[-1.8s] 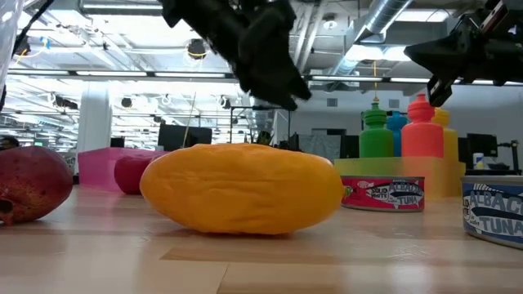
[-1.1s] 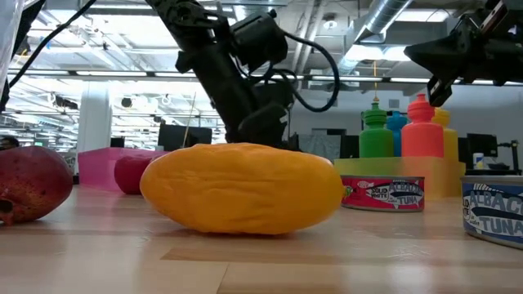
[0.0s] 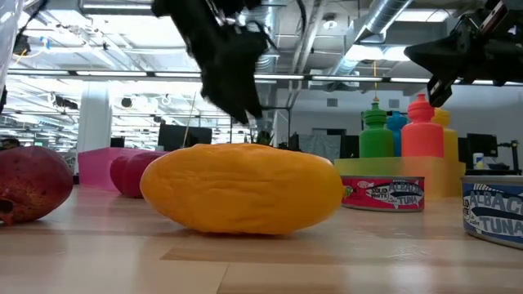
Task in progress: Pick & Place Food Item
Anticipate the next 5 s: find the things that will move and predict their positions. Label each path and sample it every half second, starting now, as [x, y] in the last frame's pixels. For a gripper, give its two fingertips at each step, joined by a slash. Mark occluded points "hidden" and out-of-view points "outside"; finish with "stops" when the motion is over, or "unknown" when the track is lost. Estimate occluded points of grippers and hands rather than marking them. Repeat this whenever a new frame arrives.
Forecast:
robot's left gripper: [247, 121]/[259, 114] [189, 125]/[207, 108] [187, 171]/[207, 168] [201, 175]/[213, 170] [213, 171]/[213, 171] [206, 160]/[206, 160] [214, 143]/[214, 142] [215, 139]/[215, 139] [223, 129]/[223, 129] [258, 70]/[260, 62] [263, 65]/[264, 46]

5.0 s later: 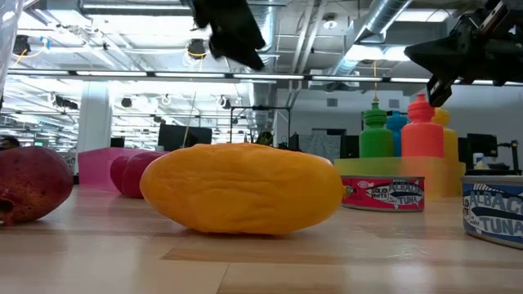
pink-labelled tuna can: hidden hidden hidden hidden hidden [226, 166] [227, 166] [219, 166] [222, 166] [230, 164] [218, 119]
robot's left gripper: [263, 65]/[264, 46] [230, 136]/[243, 135] [235, 155]/[253, 156] [219, 176]/[234, 179] [222, 178]/[222, 178] [234, 134]/[234, 134] [239, 106]/[239, 106] [231, 92]/[233, 73] [222, 129]/[247, 116] [207, 169]/[223, 164] [225, 128]/[242, 115]

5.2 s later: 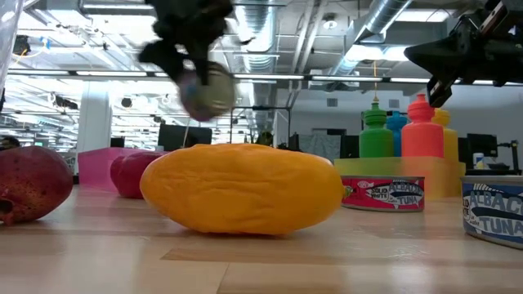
pink-labelled tuna can: [207, 91] [139, 120] [125, 140] [125, 155] [124, 159] hidden hidden hidden hidden hidden hidden
red apple: [144, 175] [144, 175] [144, 175] [144, 175] [144, 175] [144, 175] [144, 175] [144, 175] [144, 175] [149, 169] [158, 159]
red apple: [134, 174] [134, 174] [134, 174] [134, 174] [134, 174] [134, 174] [134, 174] [134, 174] [134, 174] [127, 174] [116, 174]
robot's left gripper: [188, 94]/[203, 86] [119, 116]/[131, 122] [114, 140]/[120, 152] [116, 149]/[121, 160] [102, 158]/[107, 169] [95, 160]/[107, 180] [135, 127]/[155, 128] [207, 50]/[201, 16] [197, 132]/[186, 122] [165, 166]/[145, 164] [149, 181]/[125, 182]

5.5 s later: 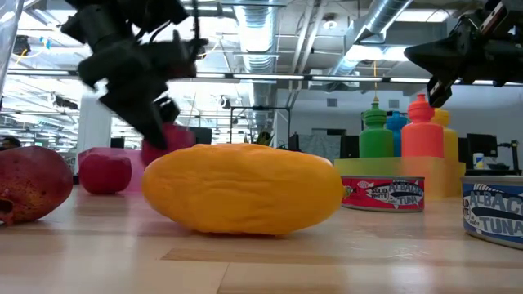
dark red pomegranate: [25, 185] [25, 185] [25, 185] [25, 185] [25, 185] [25, 185] [25, 185] [25, 185] [34, 185] stops
robot's left gripper: [182, 155]/[169, 147] [238, 96]/[237, 72] outside outside outside outside outside outside outside outside outside

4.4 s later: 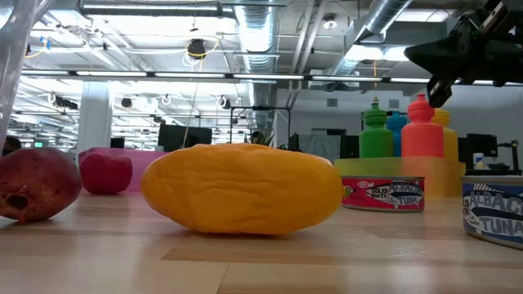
red-labelled tuna can: [382, 194] [382, 194] [382, 194] [382, 194] [382, 194] [368, 193] [350, 193] hidden hidden hidden hidden
robot's left gripper: outside outside outside [314, 71]/[332, 47] [365, 122]/[391, 106] [391, 160]/[423, 156] [355, 194]/[379, 202] [260, 171]/[274, 175] [246, 120]/[268, 108] [251, 174]/[270, 172] [253, 184]/[264, 184]

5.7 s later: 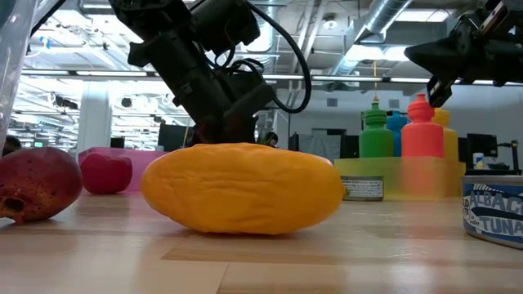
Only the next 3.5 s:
robot's left gripper: [255, 181]/[255, 181] [239, 151]/[239, 151] [222, 129]/[222, 129] [192, 102]/[192, 102] [158, 98]/[158, 98] [160, 137]/[160, 136] [168, 122]/[168, 122] [240, 44]/[241, 43]

